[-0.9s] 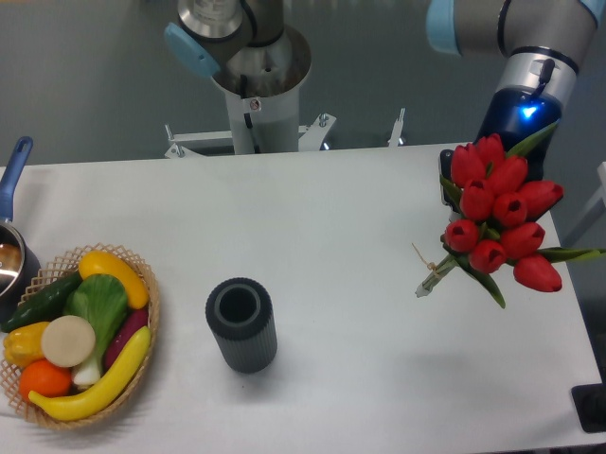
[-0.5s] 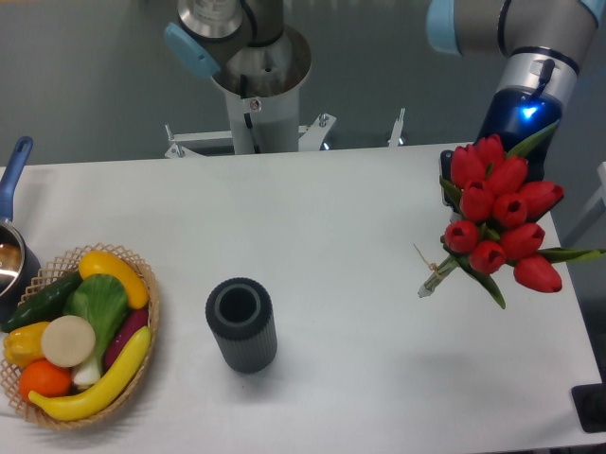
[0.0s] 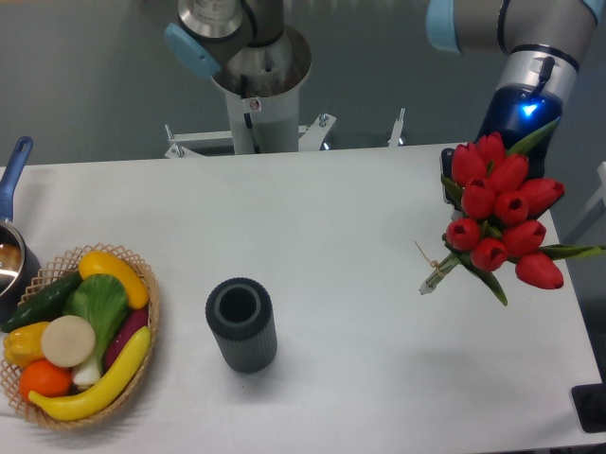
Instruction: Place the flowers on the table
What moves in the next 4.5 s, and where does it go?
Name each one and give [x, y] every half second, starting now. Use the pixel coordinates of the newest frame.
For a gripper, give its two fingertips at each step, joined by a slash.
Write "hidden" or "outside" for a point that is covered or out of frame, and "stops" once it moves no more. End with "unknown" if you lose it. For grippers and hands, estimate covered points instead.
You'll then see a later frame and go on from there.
red tulip bouquet: [500, 218] [503, 218] [465, 259] [431, 292] [420, 312] [416, 327] [415, 329] [413, 330] stops
gripper: [484, 255]/[454, 244] [494, 250]/[465, 243] [478, 266]/[451, 261] [447, 286]/[426, 278] [431, 318]/[413, 307] [432, 326]/[415, 314] [430, 328]/[411, 315] [449, 329]/[405, 300] [518, 283]/[460, 262] [538, 227]/[482, 202]

